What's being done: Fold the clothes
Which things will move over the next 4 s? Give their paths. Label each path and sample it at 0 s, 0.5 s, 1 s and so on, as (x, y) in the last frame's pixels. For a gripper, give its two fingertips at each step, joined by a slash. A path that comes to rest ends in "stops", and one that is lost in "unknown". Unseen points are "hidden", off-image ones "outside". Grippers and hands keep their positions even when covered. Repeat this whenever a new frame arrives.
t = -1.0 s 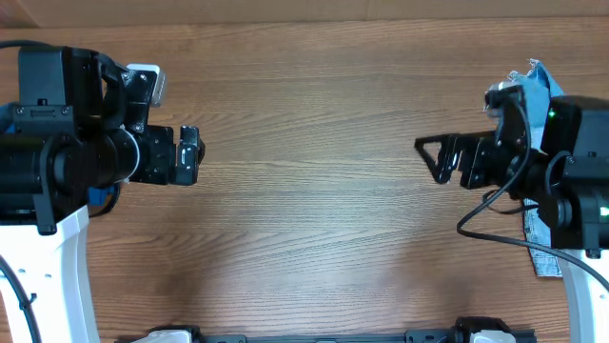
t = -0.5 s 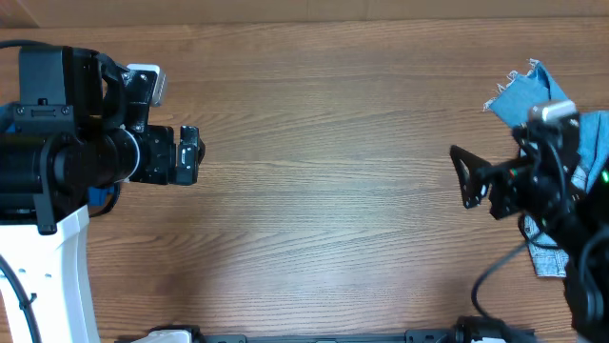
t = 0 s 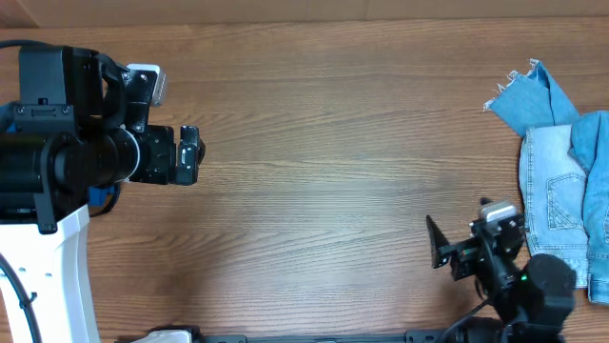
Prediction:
robot's left gripper: (140, 145)/(202, 148) (140, 145)/(202, 148) (140, 145)/(202, 148) (139, 77)/(202, 92) (181, 175)/(233, 196) (191, 208)/(239, 225) (164, 206)/(216, 212) stops
robot's right gripper: (429, 215)/(480, 199) (413, 226)/(456, 215) stops

